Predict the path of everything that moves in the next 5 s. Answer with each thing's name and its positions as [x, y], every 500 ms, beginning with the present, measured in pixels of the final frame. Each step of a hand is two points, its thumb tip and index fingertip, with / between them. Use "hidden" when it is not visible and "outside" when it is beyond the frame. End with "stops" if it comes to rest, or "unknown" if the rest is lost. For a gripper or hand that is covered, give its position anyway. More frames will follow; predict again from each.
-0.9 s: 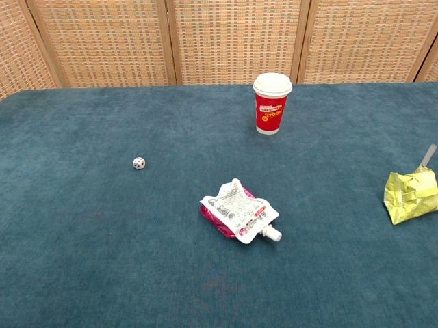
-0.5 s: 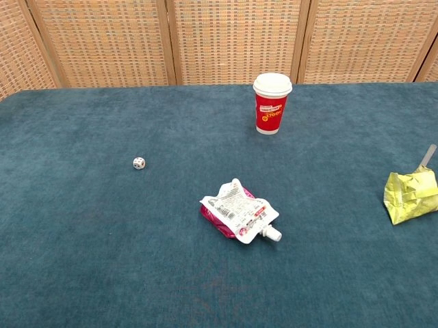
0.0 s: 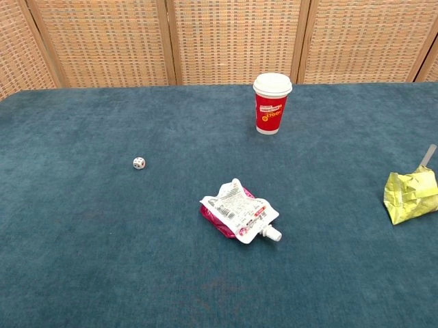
small white die: [139, 163] [139, 163] [139, 163] [139, 163] [139, 163] [139, 163] [139, 163] [139, 163] [140, 149] [150, 137] [176, 172]
robot hand: outside outside [27, 131]/[47, 105] [77, 140]/[94, 119] [104, 153]/[118, 137] [119, 161]/[131, 147] [129, 168]/[141, 155] [135, 169]/[145, 160] [138, 155]/[146, 148] [142, 133]/[155, 116] [126, 124]/[156, 59]

